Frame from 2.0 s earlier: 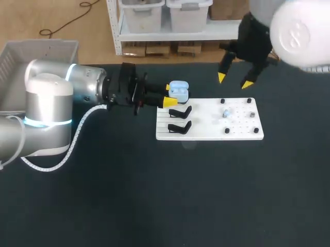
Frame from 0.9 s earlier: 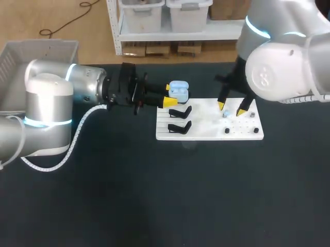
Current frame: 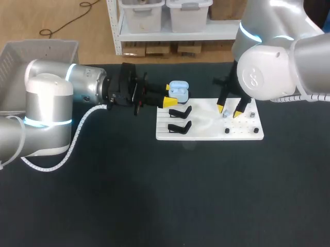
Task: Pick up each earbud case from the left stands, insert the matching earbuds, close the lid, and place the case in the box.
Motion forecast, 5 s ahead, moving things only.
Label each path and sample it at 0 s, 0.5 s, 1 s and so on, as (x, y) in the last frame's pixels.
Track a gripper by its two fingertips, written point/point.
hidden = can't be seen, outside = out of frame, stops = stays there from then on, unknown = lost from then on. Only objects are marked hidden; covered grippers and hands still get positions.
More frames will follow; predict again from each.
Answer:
light blue earbud: (226, 113) (226, 113) (226, 113) (226, 113) (227, 113) (227, 113) (230, 109) (233, 99) (226, 86) (206, 82) (198, 83)
robot's right gripper: (223, 113)/(234, 116) (224, 113)/(233, 116) (224, 112)/(233, 115) (223, 113)/(233, 116) (226, 115)/(232, 117) (225, 115)/(231, 117) (227, 111)/(232, 113) (233, 100)/(239, 101) (226, 87)/(232, 88) (198, 80)/(205, 80) (186, 83)/(193, 83)

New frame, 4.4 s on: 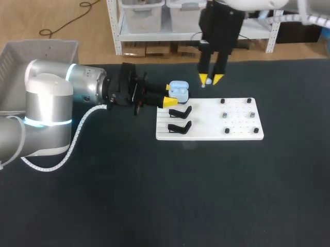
light blue earbud: (207, 82) (199, 83) (191, 83) (183, 86) (179, 87) (177, 87) (176, 87) (175, 88) (175, 89) stops
robot's right gripper: (205, 83)/(211, 84) (186, 83)/(193, 82) (187, 83)/(193, 83) (181, 88)/(187, 87) (177, 89)/(183, 88) (175, 88)/(181, 87) (174, 88)/(180, 86) (173, 89)/(179, 87) (173, 89)/(179, 88) (172, 90)/(178, 88) (166, 90)/(183, 86)

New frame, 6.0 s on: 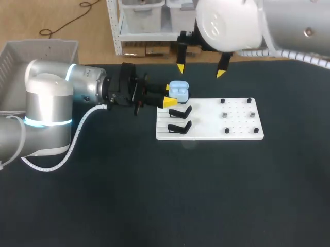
light blue earbud case: (178, 92) (178, 92) (178, 93) (178, 94) (178, 94) (179, 92) (174, 82) (147, 65) (99, 66) (51, 67) (12, 68)
robot's left gripper: (178, 94)/(177, 100) (178, 94)/(177, 100) (178, 94)/(177, 100) (178, 94)/(177, 100) (178, 94)/(177, 100) (178, 93)/(177, 99) (174, 83)/(174, 89) (145, 63)/(146, 69) (75, 64)/(79, 68) (20, 72)/(26, 75) (5, 70)/(11, 73)
robot's right gripper: (185, 71)/(216, 76) (185, 81)/(217, 86) (184, 86)/(215, 91) (182, 77)/(213, 82) (198, 71)/(231, 76) (207, 81)/(242, 83) (208, 85)/(243, 87) stops

